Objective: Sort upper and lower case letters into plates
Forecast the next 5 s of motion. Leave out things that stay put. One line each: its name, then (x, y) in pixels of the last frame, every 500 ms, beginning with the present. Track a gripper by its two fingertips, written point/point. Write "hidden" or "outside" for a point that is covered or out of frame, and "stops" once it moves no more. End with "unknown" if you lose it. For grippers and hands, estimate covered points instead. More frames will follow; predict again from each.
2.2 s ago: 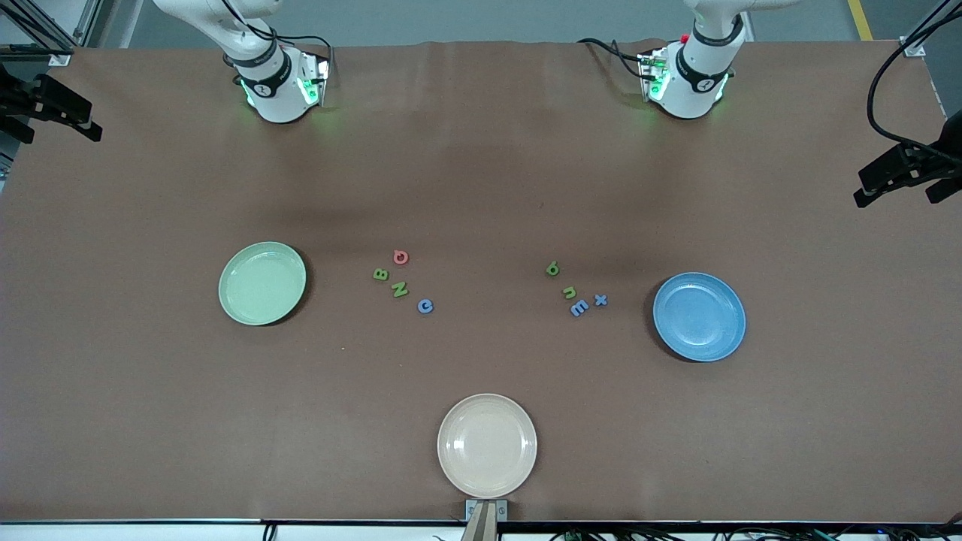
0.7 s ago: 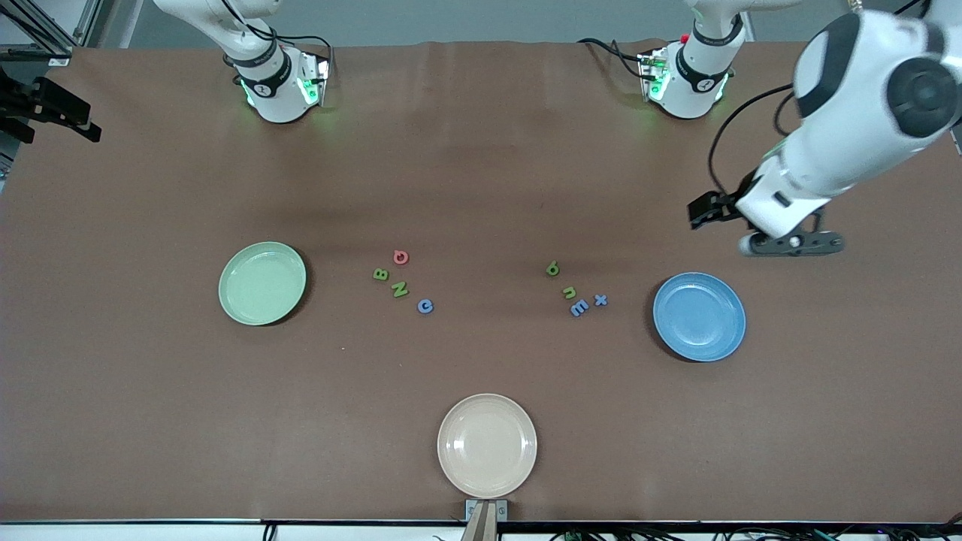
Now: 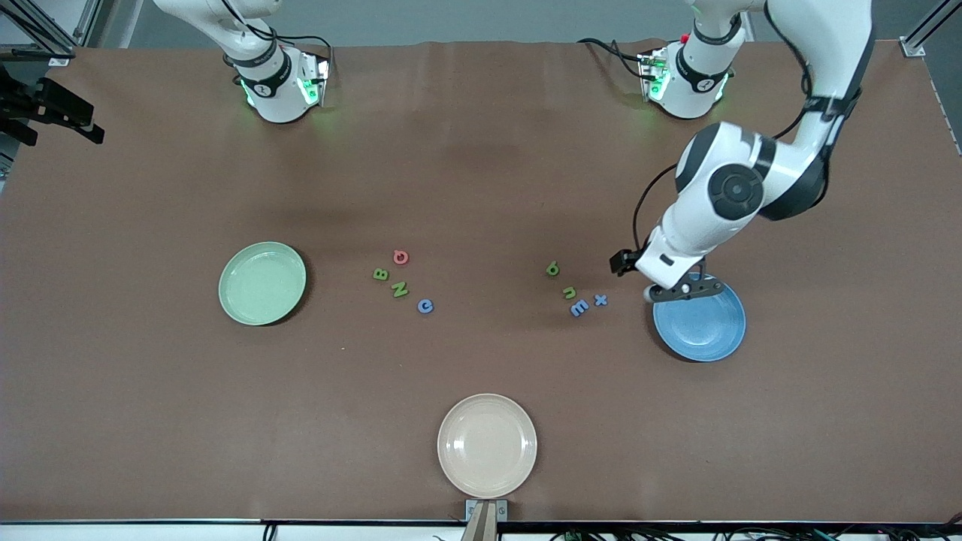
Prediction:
robot's left gripper: (621, 272)/(663, 267) (590, 289)/(629, 285) (587, 295)/(626, 292) (584, 300)/(621, 298) (588, 300)/(624, 300) (591, 303)/(619, 303) (594, 305)/(612, 304) (594, 304)/(611, 304) (594, 304)/(608, 303) (596, 305)/(609, 303) (625, 310)/(636, 308)
robot's right gripper: (40, 142)/(102, 139) (43, 147)/(104, 145) (51, 169)/(111, 167) (109, 237)/(161, 237) (232, 269)/(277, 284) (328, 295)/(364, 316) (392, 294)/(421, 318) (406, 287)/(432, 312) (419, 288)/(442, 311) stops

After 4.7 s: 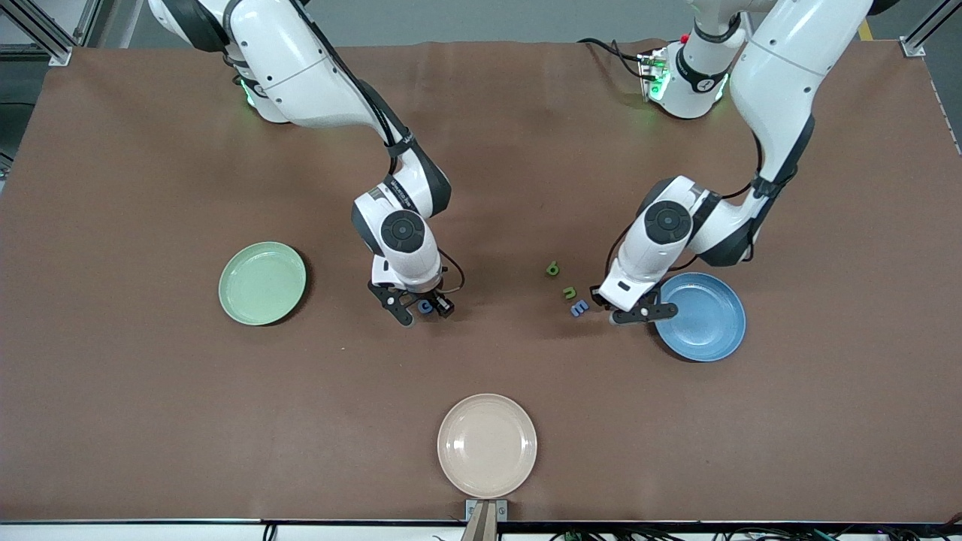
blue letter G: (425, 307) hidden hidden hidden hidden hidden hidden hidden hidden (268, 270) (268, 270)
robot's left gripper: (606, 307)/(618, 306) (647, 309)/(658, 307) (697, 300)/(709, 300) (701, 300)/(713, 301) (701, 303)/(716, 304) (685, 306)/(727, 308) (623, 311)/(663, 300) (574, 317)/(606, 297) (567, 316)/(599, 295) (567, 316)/(593, 299) (570, 315)/(588, 303)
robot's right gripper: (425, 292)/(443, 310) (420, 296)/(438, 314) (419, 298)/(435, 314) (418, 300)/(428, 309) (364, 306)/(376, 314) (293, 297)/(307, 303) (261, 277)/(274, 282) (254, 268)/(267, 272) (257, 266)/(271, 270) (252, 268)/(286, 280) (315, 272)/(346, 294)

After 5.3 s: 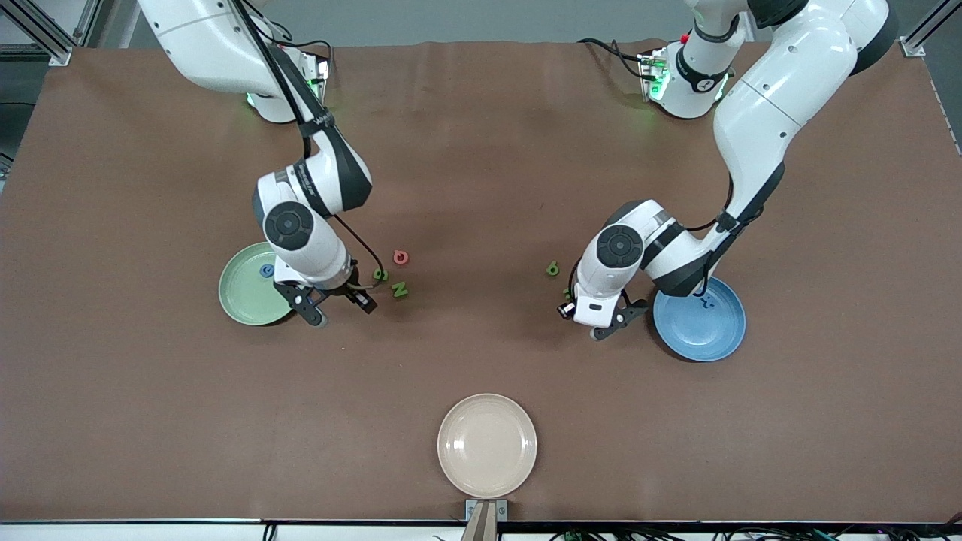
green uppercase N: (400, 289) (400, 289) (400, 289) (400, 289) (400, 289) (386, 302) (371, 316) hidden hidden hidden hidden
robot's left gripper: (572, 314)/(586, 305) (576, 316)/(590, 307) (639, 310)/(656, 305) (696, 316)/(714, 314) (703, 322)/(720, 322) (700, 324)/(718, 324) (684, 323)/(721, 323) (618, 300)/(659, 290) (582, 285)/(619, 270) (566, 294)/(598, 274) (553, 298)/(585, 283)
robot's right gripper: (348, 285)/(369, 305) (377, 291)/(393, 314) (393, 285)/(408, 307) (398, 274)/(414, 294) (402, 278)/(410, 289) (398, 284)/(403, 289) (367, 292)/(368, 292) (346, 306)/(347, 306) (356, 306)/(372, 319) stops

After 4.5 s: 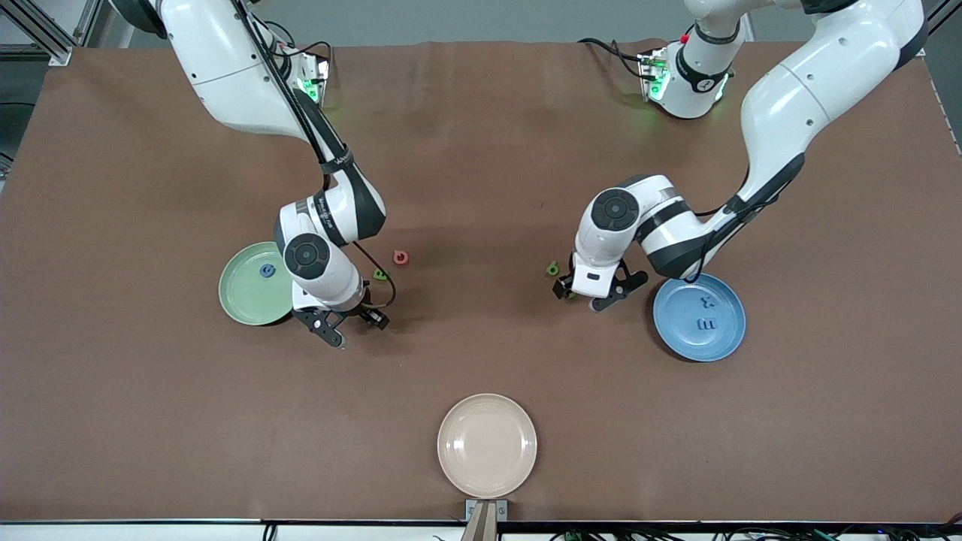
green lowercase n: (570, 293) hidden hidden hidden hidden hidden hidden hidden hidden (691, 298) (691, 298)
robot's left gripper: (566, 294)/(598, 274) (553, 298)/(585, 283) (559, 297)/(582, 288) (564, 297)/(574, 293) (575, 300)/(585, 295) (656, 292)/(668, 288) (693, 300)/(705, 297) (690, 298)/(701, 296) (659, 291)/(695, 284) (581, 262)/(617, 245) (546, 266)/(574, 242)
robot's right gripper: (357, 305)/(381, 322) (361, 308)/(377, 320) (362, 309)/(377, 320) (364, 310)/(374, 318) (308, 294)/(320, 300) (244, 277)/(256, 281) (248, 279)/(260, 282) (238, 284)/(250, 287) (232, 278)/(263, 288) (294, 274)/(328, 290) (347, 276)/(380, 285)

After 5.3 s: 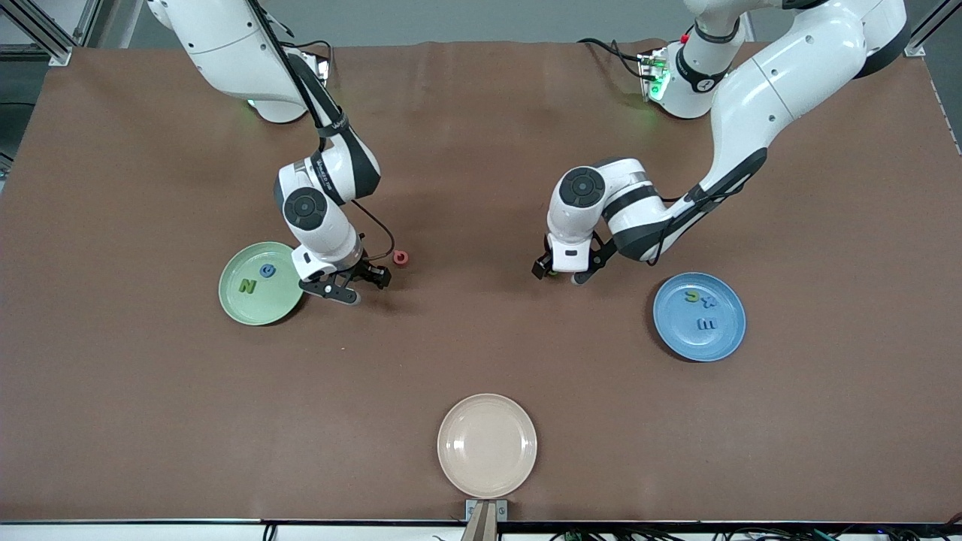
green uppercase B: hidden hidden (380, 274) (366, 276) (347, 279) (327, 282) (294, 286) (278, 289) stops
robot's left gripper: (544, 273)/(570, 248) (542, 281)/(567, 256) (541, 280)/(564, 254) (544, 278)/(561, 257) (545, 276)/(556, 261) (546, 274)/(554, 263) (560, 284)/(570, 274) (623, 299)/(636, 291) (672, 309)/(687, 305) (681, 317)/(696, 315) (679, 318)/(697, 315)
robot's right gripper: (353, 277)/(382, 284) (360, 274)/(389, 281) (365, 271)/(393, 277) (371, 269)/(396, 274) (378, 271)/(391, 274) (344, 274)/(358, 277) (272, 285)/(286, 287) (272, 282)/(286, 283) (260, 279)/(294, 282) stops

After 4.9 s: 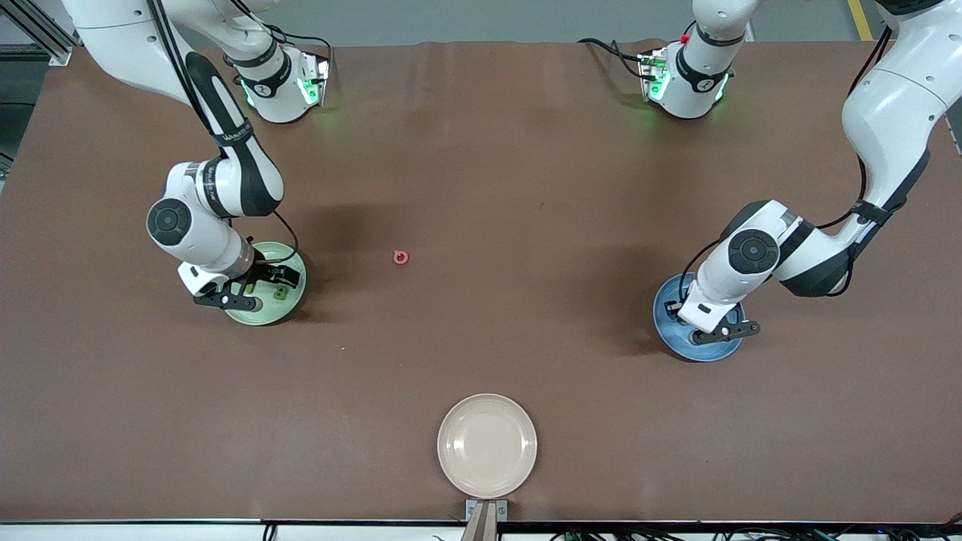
robot's left gripper: (679, 318)/(696, 315) (673, 323)/(712, 315) (676, 330)/(715, 321) (665, 311)/(706, 307) (677, 300)/(721, 295) (747, 259)/(795, 255) (804, 214)/(859, 212) (818, 213)/(875, 212) (830, 214)/(888, 213) (839, 229)/(899, 227) (842, 244)/(902, 241)
robot's right gripper: (256, 281)/(293, 284) (253, 283)/(291, 286) (224, 290)/(267, 293) (218, 290)/(261, 294) (256, 273)/(297, 282) (361, 233)/(400, 246) (377, 238)/(414, 249) (384, 251)/(421, 252) (389, 250)/(420, 249) (391, 253)/(413, 252) (391, 257)/(406, 256)

